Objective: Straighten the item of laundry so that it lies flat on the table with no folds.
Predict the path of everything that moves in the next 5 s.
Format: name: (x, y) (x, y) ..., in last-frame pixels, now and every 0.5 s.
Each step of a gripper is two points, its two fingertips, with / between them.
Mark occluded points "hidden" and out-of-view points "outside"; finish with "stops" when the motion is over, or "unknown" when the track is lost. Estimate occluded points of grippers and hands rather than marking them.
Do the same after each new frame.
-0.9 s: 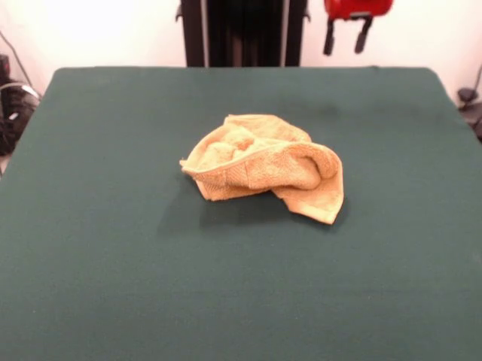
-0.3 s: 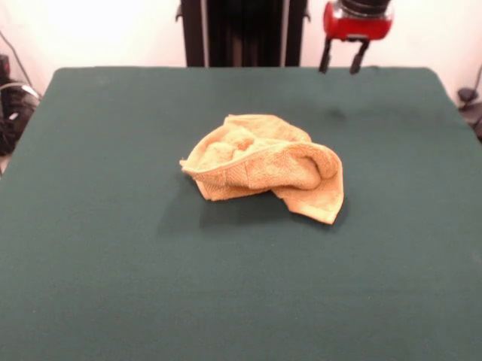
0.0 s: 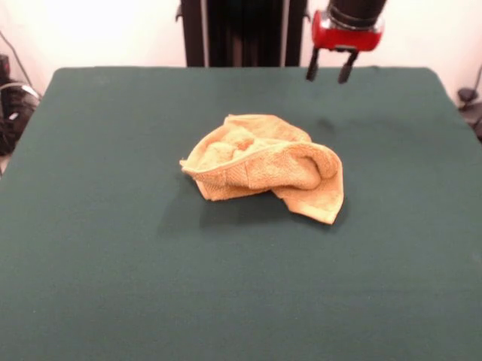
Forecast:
gripper: (337, 81)/(314, 79) (328, 67)/(304, 64) (327, 75)/(301, 71) (326, 85)/(298, 81) (299, 96)/(269, 91) (275, 112)/(243, 107) (285, 130)/(255, 127) (301, 138)/(271, 135) (298, 138)/(269, 136) (318, 149)/(287, 149) (326, 170)/(294, 172)

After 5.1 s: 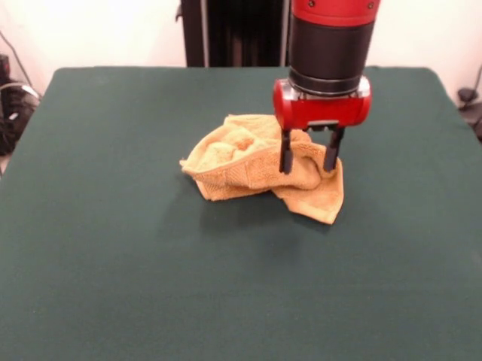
orange towel: (267, 163) (267, 163) (269, 164) (284, 151) (292, 145) (300, 139) (308, 153) (311, 159) stops
gripper: (323, 170)/(291, 171) (299, 134)/(270, 136) (307, 131)/(282, 136) (330, 139)/(310, 149) (346, 129)/(328, 142) (372, 104)/(354, 117) (451, 40)/(433, 53) outside/(473, 16) (414, 48)/(388, 51) (384, 91)/(356, 90) (391, 128)/(365, 126)

